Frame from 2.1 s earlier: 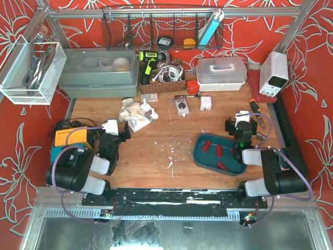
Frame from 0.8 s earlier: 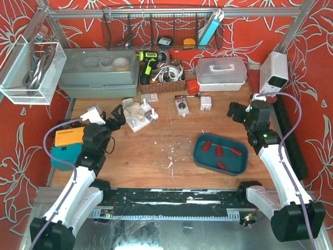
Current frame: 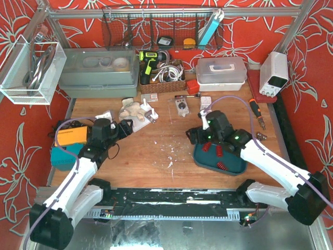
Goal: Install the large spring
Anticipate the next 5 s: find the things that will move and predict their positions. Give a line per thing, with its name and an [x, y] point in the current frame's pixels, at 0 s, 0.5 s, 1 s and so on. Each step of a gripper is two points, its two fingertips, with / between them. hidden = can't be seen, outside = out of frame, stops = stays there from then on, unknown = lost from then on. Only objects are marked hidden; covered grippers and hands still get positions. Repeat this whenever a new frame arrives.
beige work glove: [131, 109] [131, 109] [131, 109] [131, 109] [131, 109] [131, 109] [131, 109] [131, 109] [130, 108] [119, 100] [104, 116]
robot's left gripper: [120, 126]/[131, 121] [119, 120]/[130, 116] [119, 121]/[130, 116] [121, 115]/[130, 110] [123, 113]/[127, 111] [126, 102]/[127, 102] [115, 116]/[126, 111] [122, 117]/[130, 114] [127, 110]/[128, 109] [110, 91]/[111, 90] [91, 107]/[101, 99]
robot's right gripper: [187, 133]/[204, 128] [180, 142]/[197, 132] [188, 135]/[207, 127] stops

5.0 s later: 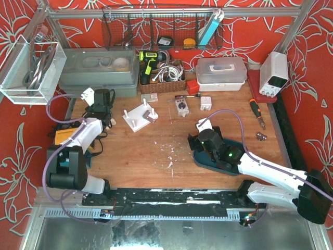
robot's left gripper: [91, 107]/[101, 99] [109, 113]/[117, 107] [139, 122]/[147, 118] [149, 124]/[157, 120] [149, 123]/[156, 119] [149, 121]/[155, 117] [149, 121]/[154, 118] [148, 123]/[153, 120] [148, 123]/[151, 121] [147, 130]/[151, 128] [163, 131]/[167, 130]
robot's right gripper: [190, 135]/[209, 128] [188, 137]/[207, 129] [188, 136]/[206, 128] [190, 134]/[209, 127] [187, 135]/[206, 127] [183, 138]/[200, 129] [184, 136]/[202, 127] [185, 135]/[203, 127] stops

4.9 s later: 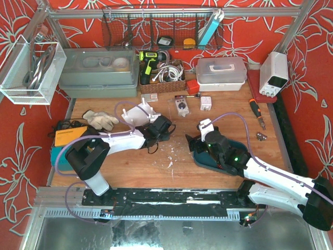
red spring: hidden hidden hidden hidden hidden [219, 151] hidden hidden hidden hidden [191, 135]
robot's left gripper: [160, 132]/[164, 132] [171, 123]/[174, 122] [166, 126]/[170, 126] [167, 123]/[177, 123] [160, 113]/[178, 116] [158, 129]/[176, 137] [155, 124]/[173, 132] [155, 124]/[173, 132] [156, 125]/[173, 133] [166, 131]/[177, 136] [169, 132]/[176, 136]
robot's right gripper: [186, 135]/[205, 127] [189, 134]/[208, 127] [190, 135]/[209, 128] [191, 134]/[210, 128] [208, 134]/[226, 134] [216, 148]/[225, 149] [215, 151]/[225, 152] [216, 150]/[223, 151] [217, 146]/[223, 146] [207, 137]/[213, 136] [185, 138]/[190, 134]

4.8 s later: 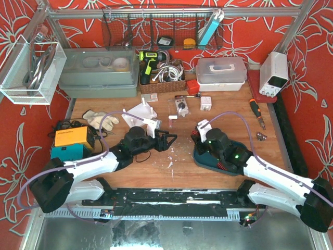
red spring: [195, 134] [183, 138] [180, 140] [179, 141] [178, 142] [164, 127] hidden hidden hidden hidden hidden
robot's left gripper: [169, 133]/[177, 137] [173, 136]/[179, 141] [178, 139]/[183, 143] [179, 141]/[182, 143] [179, 141]/[181, 143] [163, 126]/[168, 128] [132, 110]/[138, 109] [118, 105]/[124, 104] [119, 106]/[124, 105] [120, 109]/[125, 108] [118, 109]/[130, 105]
robot's right gripper: [192, 136]/[197, 133] [179, 141]/[183, 136] [178, 142]/[182, 137] [177, 144]/[181, 139] [177, 144]/[182, 138] [181, 137]/[199, 125] [192, 136]/[213, 128] stops

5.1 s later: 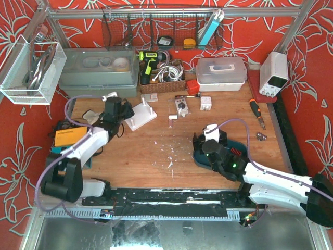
red spring: hidden [207, 146] [207, 146] hidden hidden hidden [209, 133] [191, 136] [181, 146] [177, 151] [174, 153]
robot's left gripper: [118, 109]/[131, 105] [141, 121]/[159, 123] [149, 127]/[166, 134] [148, 126]/[166, 133] [148, 125]/[165, 132] [147, 125]/[165, 132] [148, 126]/[166, 132] [152, 133]/[165, 136] [167, 143]/[173, 146] [173, 150]/[177, 153] [176, 152]/[180, 154]
robot's right gripper: [195, 133]/[216, 129] [208, 137]/[226, 139] [207, 140]/[215, 142] [206, 141]/[214, 144] [203, 145]/[211, 148] [206, 145]/[212, 147] [208, 135]/[214, 135] [186, 137]/[192, 134] [176, 151]/[179, 145] [174, 154]/[177, 147] [173, 155]/[176, 149]

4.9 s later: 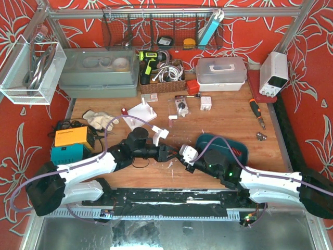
red spring: [174, 153] [173, 154] [162, 136] hidden hidden hidden hidden [132, 123] hidden [132, 123] [132, 123]
robot's left gripper: [176, 152]/[180, 154] [175, 153]/[178, 155] [167, 137]/[171, 138] [138, 121]/[144, 120] [125, 119]/[131, 118] [126, 117]/[132, 116] [127, 119]/[133, 118] [127, 118]/[135, 117] [127, 114]/[145, 110] [153, 128]/[169, 133] [149, 129]/[166, 135]
robot's right gripper: [173, 155]/[176, 148] [172, 156]/[175, 149] [174, 154]/[187, 136] [183, 143]/[201, 130] [187, 141]/[206, 130] [188, 141]/[207, 130] [189, 141]/[208, 130] [188, 142]/[207, 131] [199, 136]/[220, 132] [217, 132]/[237, 137] [207, 134]/[223, 123]

